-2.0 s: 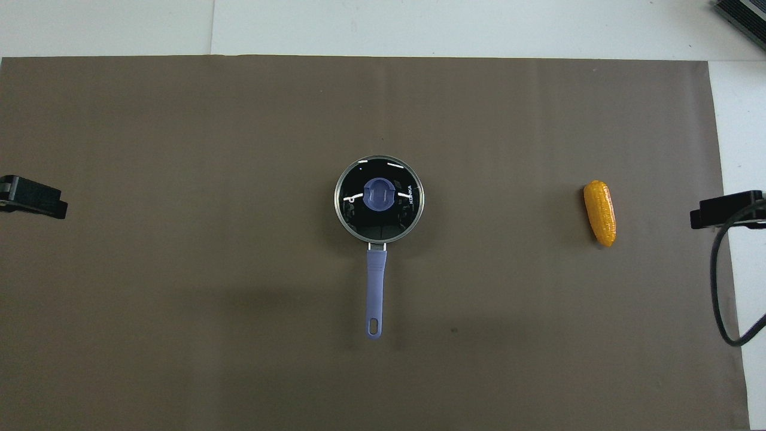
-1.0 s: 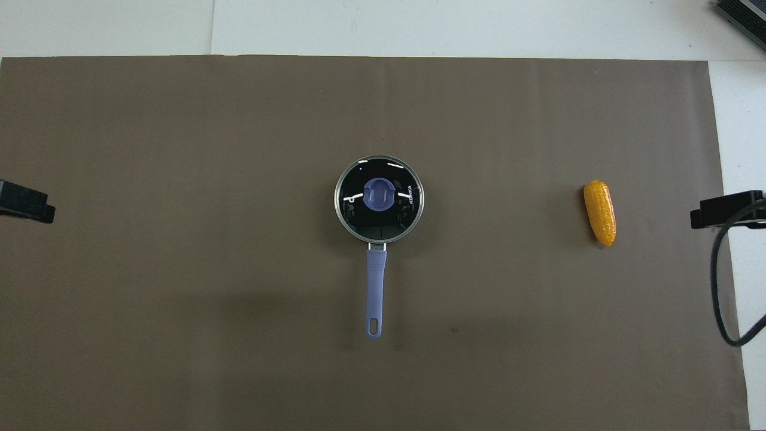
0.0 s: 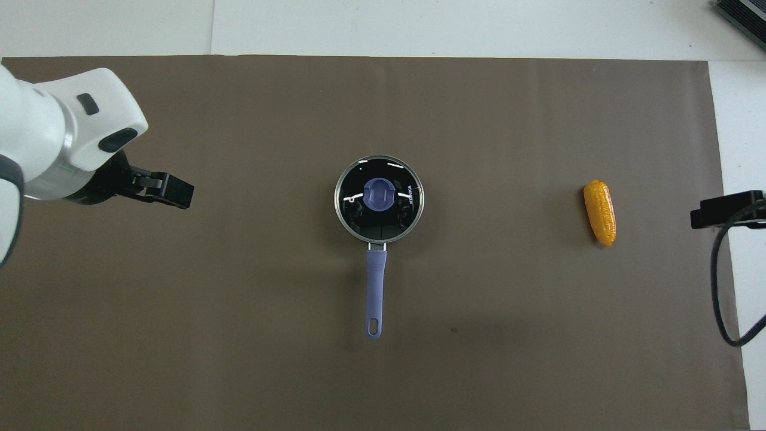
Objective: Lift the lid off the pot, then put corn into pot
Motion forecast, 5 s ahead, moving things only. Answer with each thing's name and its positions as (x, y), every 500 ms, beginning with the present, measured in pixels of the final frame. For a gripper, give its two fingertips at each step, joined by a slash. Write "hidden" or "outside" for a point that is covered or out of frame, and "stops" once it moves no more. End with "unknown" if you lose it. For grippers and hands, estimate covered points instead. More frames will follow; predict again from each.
glass lid with blue knob: (379, 199) (379, 199) (379, 199) (379, 199) (379, 199) (379, 199) (379, 199) (379, 192) (372, 184) (323, 169) (235, 164)
yellow corn cob: (600, 213) (600, 213) (600, 213) (600, 213) (600, 213) (600, 213) (600, 213) (607, 206) (610, 199) (608, 196) hidden
robot's left gripper: (176, 200)/(111, 189) (283, 198)/(225, 190) (365, 198)/(313, 195) (395, 194)/(346, 194) (404, 193)/(357, 192) (402, 192)/(357, 192) (400, 195)/(361, 195) (391, 195)/(369, 195) (380, 178)/(357, 178) (305, 150)/(280, 151) (236, 155)/(210, 153)
robot's right gripper: outside/(698, 219) (743, 218)/(673, 218) (668, 186)/(613, 186) (631, 185)/(586, 184) (627, 210)/(586, 206) (623, 207)/(582, 206) (616, 206)/(584, 206) (608, 203)/(591, 203) (613, 189)/(595, 190) (567, 184)/(547, 184) (478, 200)/(457, 198)

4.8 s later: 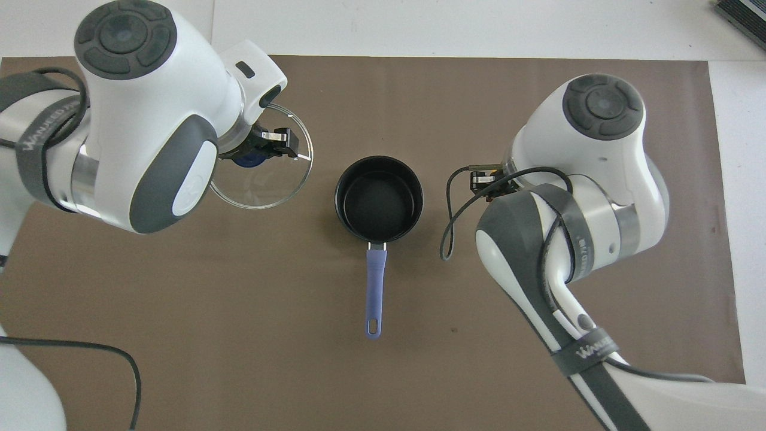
glass lid with blue knob: (261, 157) (194, 176) (137, 192) (154, 209) (171, 227) stops
robot's left gripper: (270, 153)/(244, 153) (189, 168)/(164, 165) (144, 198)/(121, 192) (166, 214)/(145, 209) (181, 234)/(163, 228) (183, 229)/(142, 216) (142, 188)/(92, 178) (107, 172)/(47, 167) (80, 198)/(11, 193) stops
robot's right gripper: (511, 197)/(490, 196) (445, 195)/(424, 192) (393, 187)/(374, 185) (389, 183)/(371, 179) (392, 195)/(374, 192) (391, 198)/(373, 195) (394, 200)/(368, 196) (403, 195)/(360, 188) (461, 178)/(409, 166) (575, 166)/(515, 160) (675, 184)/(608, 175)

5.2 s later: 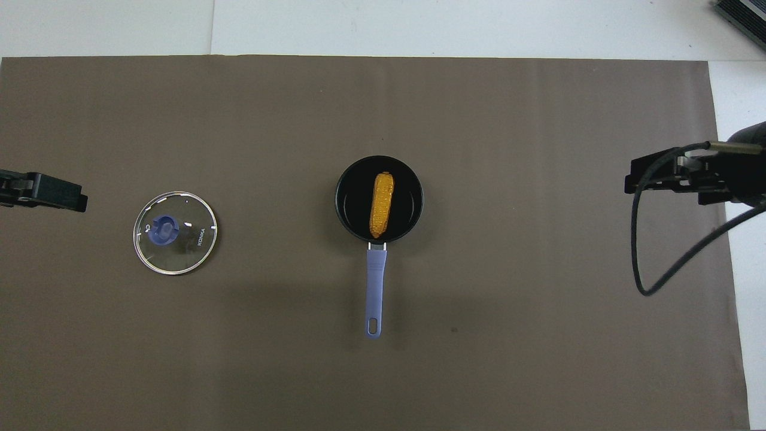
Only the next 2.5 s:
robot's right gripper: (699, 195)/(630, 185) (739, 225)/(664, 213) (754, 229)/(681, 220) (753, 235)/(680, 228) (762, 234)/(688, 229) (764, 235)/(689, 229)

